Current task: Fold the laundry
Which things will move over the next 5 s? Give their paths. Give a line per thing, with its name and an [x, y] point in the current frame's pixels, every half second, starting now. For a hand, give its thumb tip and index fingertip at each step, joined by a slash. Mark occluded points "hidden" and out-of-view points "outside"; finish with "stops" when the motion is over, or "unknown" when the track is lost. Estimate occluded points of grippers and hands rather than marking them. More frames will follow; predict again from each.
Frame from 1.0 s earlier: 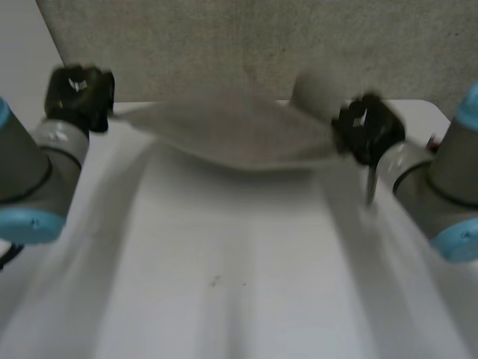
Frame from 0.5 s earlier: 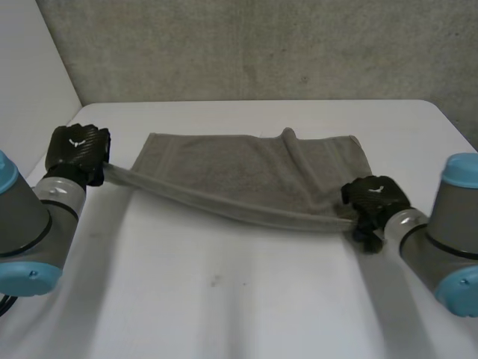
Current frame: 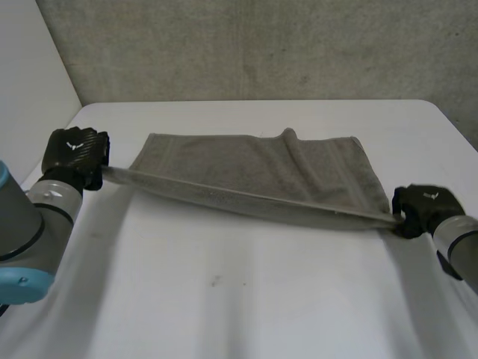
grey towel: [260, 179] [265, 232] [263, 220] [265, 219] [265, 219] [267, 218] [281, 220] [300, 227] [282, 232] stops
left robot hand: [100, 177]/[105, 166] [64, 249]/[75, 237] [111, 194]/[119, 182] [131, 190]/[151, 136] [112, 192]/[132, 120] [114, 195]/[129, 122] [115, 195]/[126, 121] [115, 194]/[126, 119] [122, 202]/[137, 128] [134, 210]/[152, 136] [138, 213]/[155, 140]
right robot hand: [400, 226]/[397, 214] [441, 241]/[429, 229] [382, 183]/[371, 170] [381, 178]/[365, 145] [411, 215]/[393, 153] [427, 221]/[414, 187] [400, 199]/[388, 180] [306, 165]/[289, 143] [243, 230]/[230, 205] [358, 248]/[342, 205] [367, 244]/[356, 218]

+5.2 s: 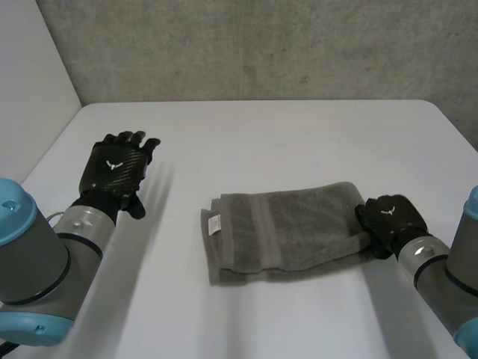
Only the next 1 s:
grey towel: [286, 233] [275, 236] [264, 239]
left robot hand: [140, 215]/[157, 141] [159, 209]/[179, 132] [194, 201]/[218, 120]
right robot hand: [371, 243]/[361, 223] [336, 215]/[323, 174] [316, 200]/[302, 128]

